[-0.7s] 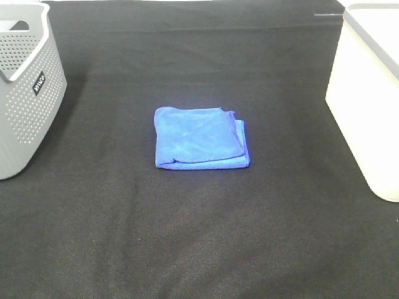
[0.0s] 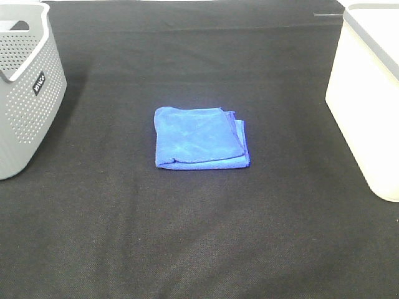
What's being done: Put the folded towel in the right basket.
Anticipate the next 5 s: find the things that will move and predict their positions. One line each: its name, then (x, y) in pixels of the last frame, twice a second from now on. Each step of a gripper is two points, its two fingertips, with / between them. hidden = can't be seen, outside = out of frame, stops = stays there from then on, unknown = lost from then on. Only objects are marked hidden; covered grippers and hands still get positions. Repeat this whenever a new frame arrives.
black robot gripper: outside outside outside outside outside outside outside outside (245, 60)/(296, 78) (236, 79)/(280, 99) (225, 102)/(261, 123)

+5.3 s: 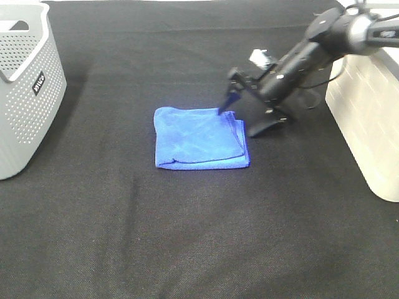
folded blue towel: (201, 138) (194, 139) (198, 121) (264, 50) hidden hidden hidden hidden hidden hidden hidden
black robot gripper: (219, 113)/(251, 136) (197, 128)/(216, 138) (192, 114)/(201, 117) (202, 83)/(210, 86) outside outside outside outside outside outside outside

